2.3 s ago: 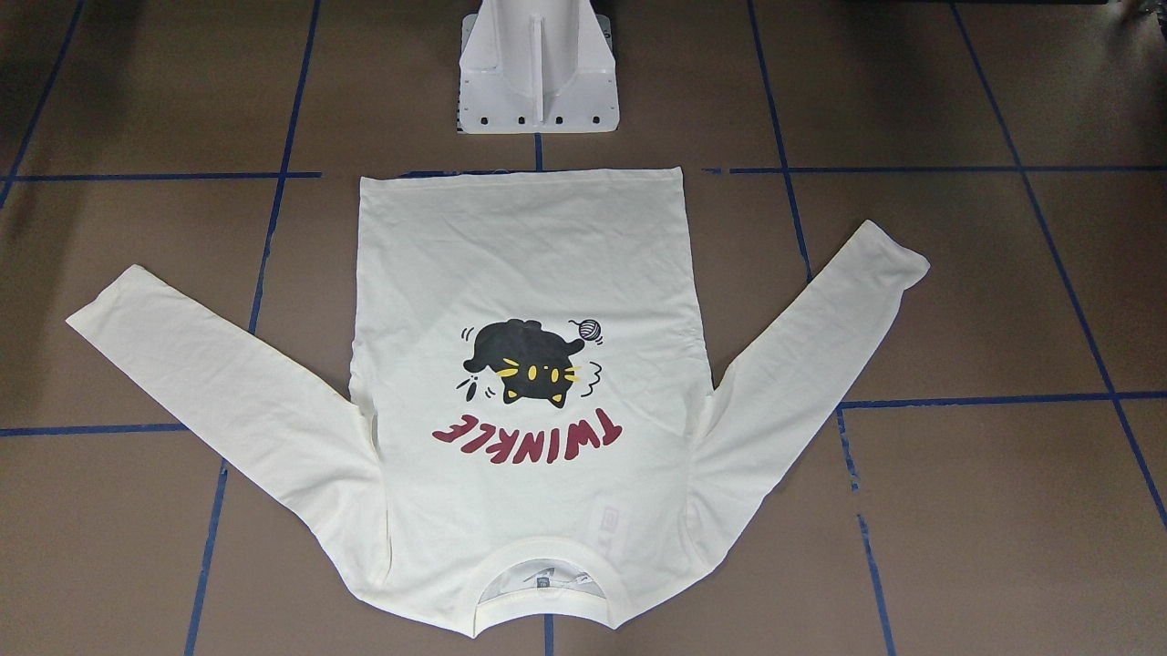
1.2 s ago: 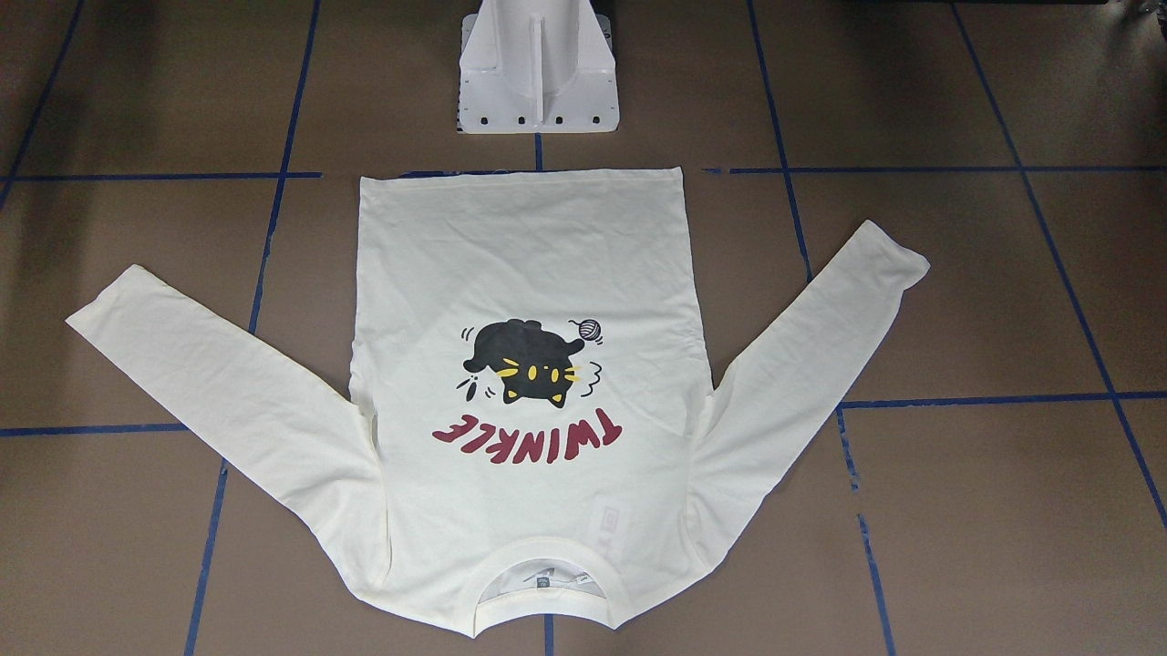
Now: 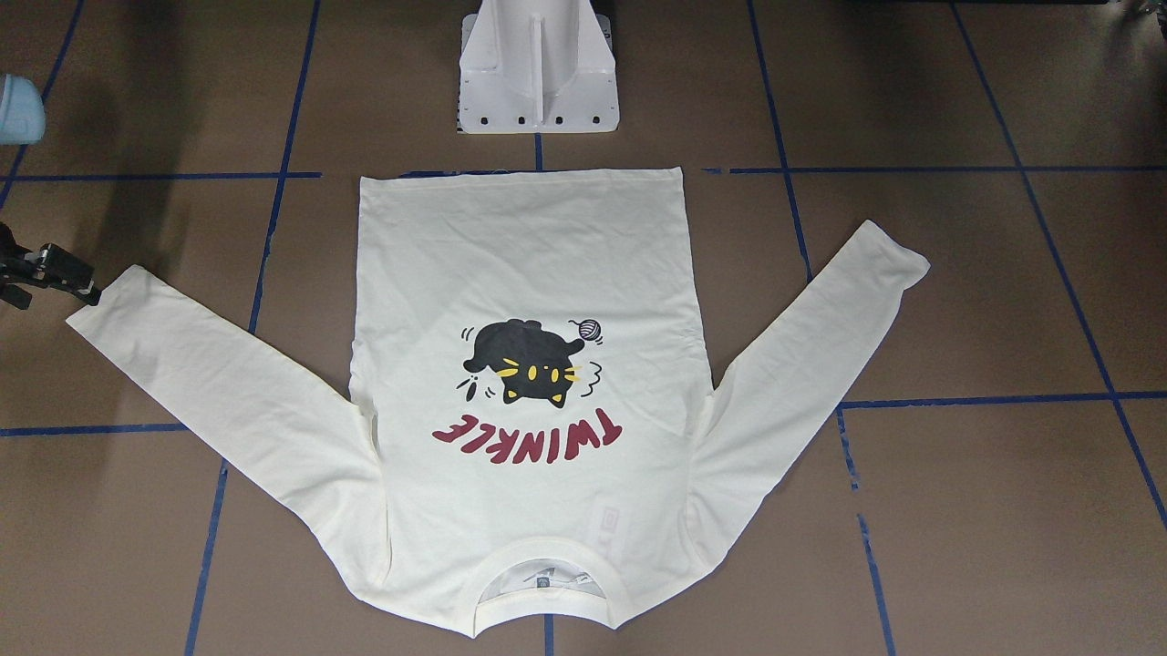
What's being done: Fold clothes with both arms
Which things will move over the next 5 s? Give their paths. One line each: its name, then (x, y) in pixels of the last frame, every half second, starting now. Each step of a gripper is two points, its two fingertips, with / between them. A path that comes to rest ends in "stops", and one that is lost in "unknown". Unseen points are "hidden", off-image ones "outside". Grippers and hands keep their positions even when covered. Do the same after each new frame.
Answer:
white long-sleeve cat shirt: (522, 399) (522, 399) (522, 399) (522, 399) (522, 399) (522, 399) (522, 399) (536, 400) (552, 401) stops
robot's right gripper: (100, 303)/(36, 306) (136, 299)/(72, 304) (138, 296)/(74, 301) (134, 299)/(72, 303) (124, 304)/(91, 306) (121, 302)/(119, 302) (131, 298)/(130, 298) (227, 356)/(226, 357) (474, 436)/(473, 437) (627, 408)/(626, 408) (659, 394)/(658, 395)

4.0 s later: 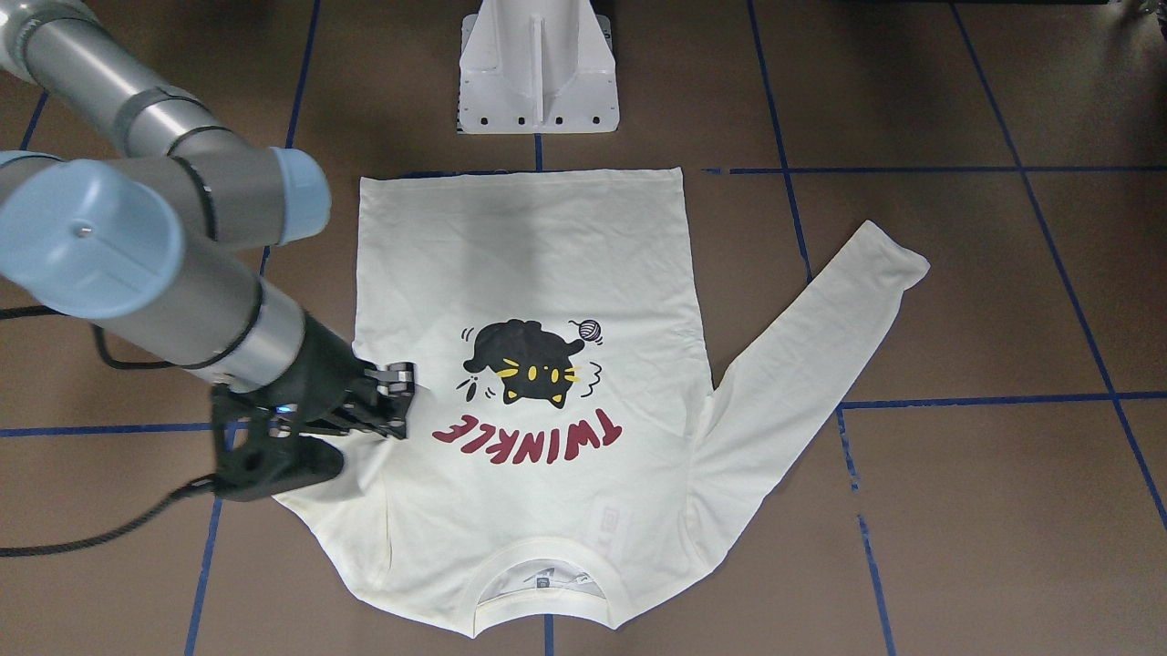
robot's left gripper: outside outside outside outside outside outside/(1136, 338) (1049, 286)/(993, 294) (942, 262)/(896, 278) (927, 250)/(881, 267) stops
robot's right gripper: (475, 436)/(474, 436) (628, 408)/(626, 408) (660, 394)/(658, 395) (716, 371)/(699, 381) (740, 347)/(676, 377) (682, 341)/(609, 356) (504, 342)/(425, 350) (335, 320)/(253, 331) (307, 314)/(225, 324) stops

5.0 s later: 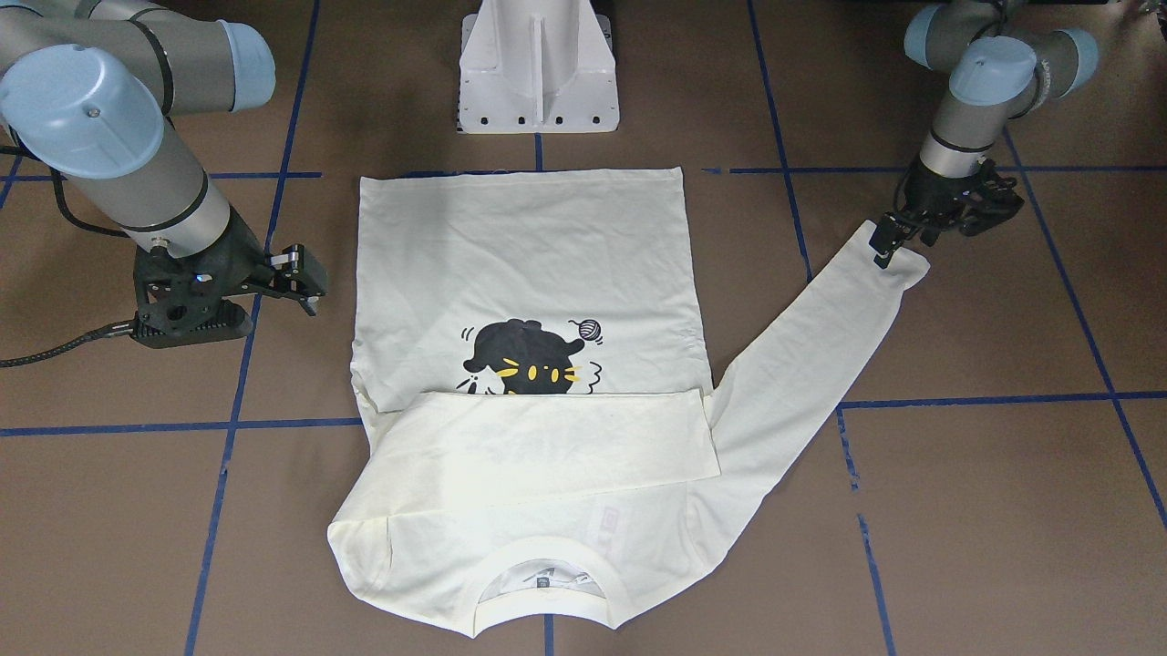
white long-sleeve cat shirt: (565, 397) (565, 397) (565, 397) (565, 397) (563, 398) (562, 399) (549, 402) (539, 403) stops
robot's left gripper: (924, 247)/(881, 266) (916, 250)/(881, 266) (901, 257)/(887, 262) (897, 257)/(888, 261) (879, 247)/(878, 247) (837, 260)/(836, 260) (774, 334)/(773, 335) (607, 368)/(605, 368) (455, 384)/(453, 384) (396, 417)/(392, 417) (408, 405)/(341, 409)
robot's right gripper: (313, 311)/(231, 321) (316, 310)/(235, 321) (317, 310)/(235, 321) (317, 311)/(235, 322) (310, 312)/(228, 323) (247, 314)/(163, 319) (156, 297)/(72, 297) (121, 294)/(37, 294) (117, 294)/(34, 293) (119, 295)/(36, 294) (129, 296)/(46, 296)

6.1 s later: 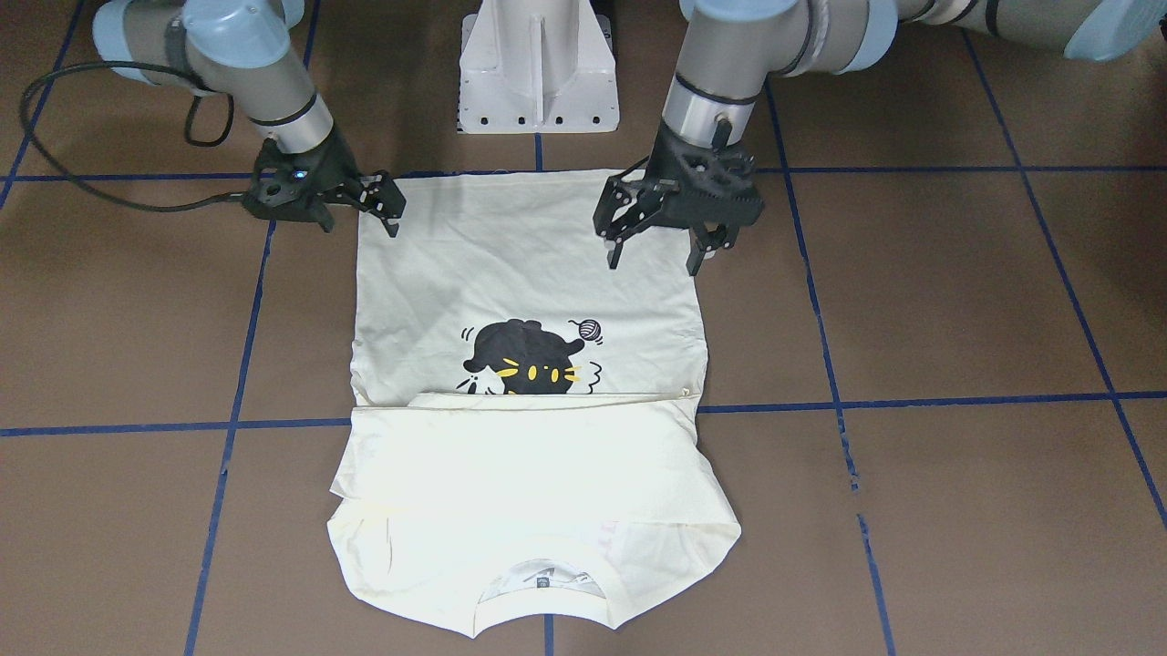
robot's left gripper: (686, 275)/(613, 268) (721, 237)/(647, 228) (721, 236)/(647, 227) (721, 236)/(647, 227) (725, 239)/(652, 231) (745, 235)/(681, 234) (700, 182)/(647, 191) (695, 176)/(649, 189) (694, 178)/(657, 190) (688, 178)/(660, 187) (674, 180)/(668, 182)
robot's right gripper: (394, 235)/(335, 231) (411, 198)/(356, 192) (399, 195)/(345, 188) (387, 196)/(361, 193) (379, 190)/(377, 189) (388, 178)/(386, 178) stops

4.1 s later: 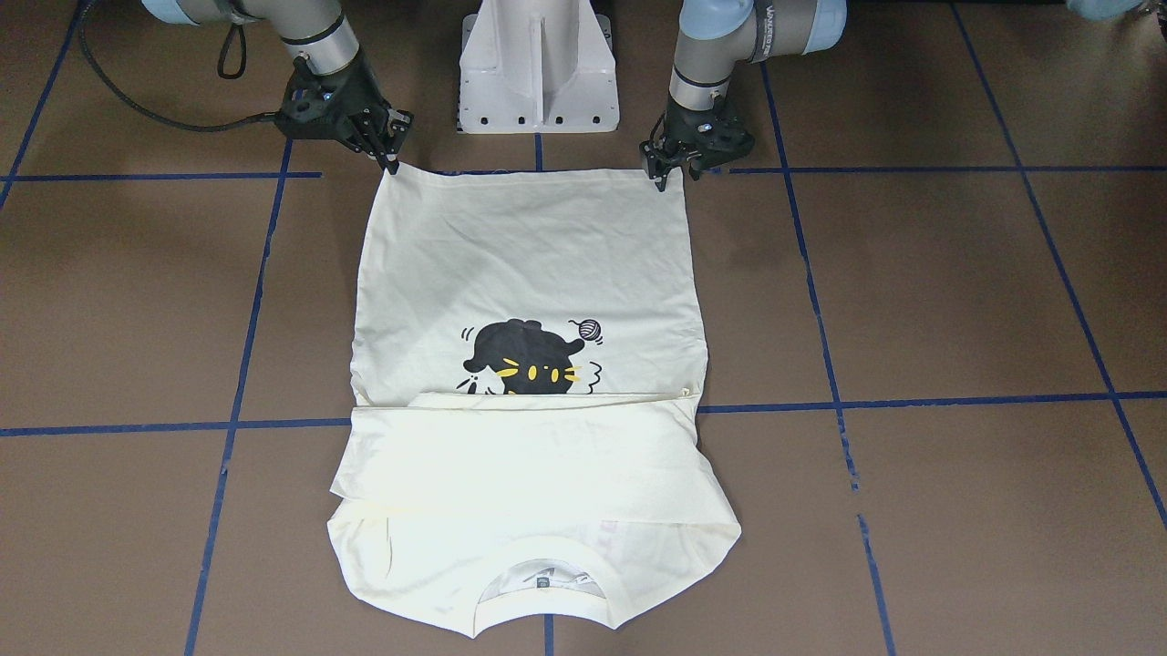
white long-sleeve cat shirt: (531, 403) (531, 402) (532, 401) (531, 377) (528, 330) (525, 283) (524, 262) (525, 270) (526, 301) (527, 333) (528, 342)
robot's left gripper: (692, 179)/(659, 189) (683, 179)/(663, 185) (672, 180)/(670, 181) (672, 171)/(671, 171) (670, 135)/(669, 136) (665, 73)/(664, 73) (663, 39)/(661, 39) (670, 65)/(668, 65) (709, 125)/(707, 125) (729, 202)/(726, 202) (732, 295)/(730, 296)
robot's right gripper: (396, 173)/(394, 173) (395, 174)/(393, 174) (393, 175)/(392, 175) (391, 167)/(389, 167) (387, 133)/(385, 133) (372, 62)/(370, 62) (365, 43)/(363, 44) (361, 98)/(359, 99) (325, 179)/(324, 179) (325, 273)/(323, 273) (327, 355)/(326, 355)

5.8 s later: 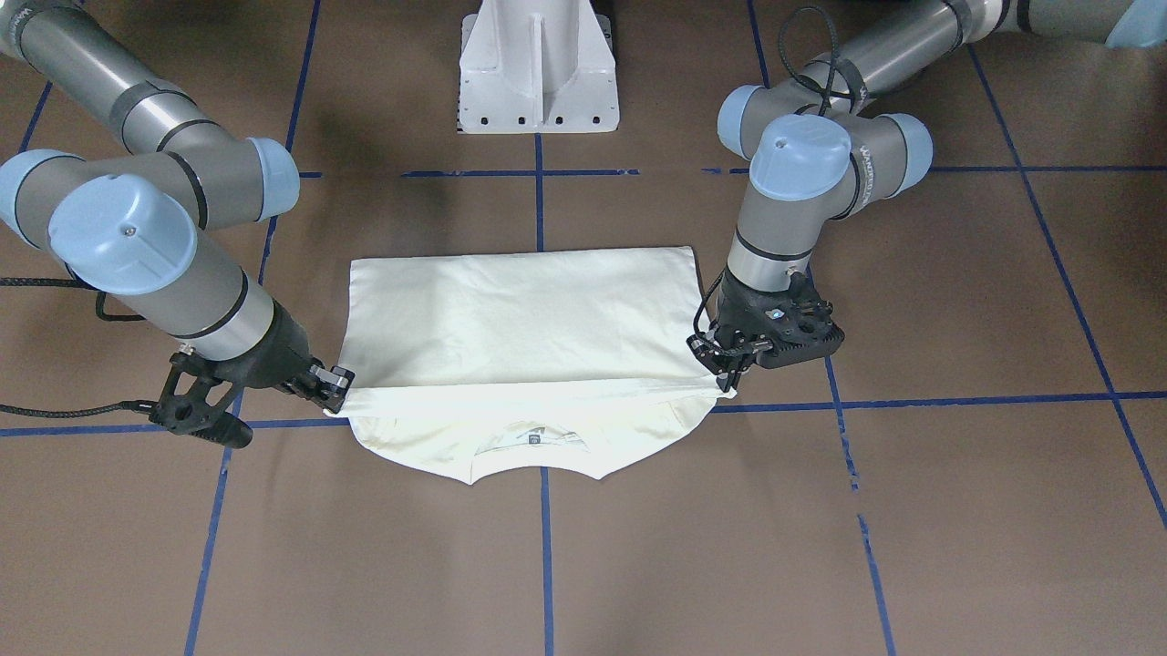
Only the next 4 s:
white long-sleeve cat shirt: (529, 357) (529, 357) (529, 357) (529, 357) (529, 357) (529, 357) (529, 357) (518, 343) (491, 306)
robot's left gripper: (725, 389)/(723, 389) (717, 404)/(715, 405) (729, 409)/(712, 413) (761, 375)/(697, 389) (760, 345)/(693, 356) (757, 335)/(691, 346) stops
robot's right gripper: (339, 407)/(337, 407) (346, 422)/(344, 422) (359, 427)/(329, 419) (391, 387)/(330, 381) (396, 310)/(337, 310) (389, 287)/(333, 288) (387, 281)/(357, 282) (377, 262)/(376, 262) (364, 174)/(363, 175)

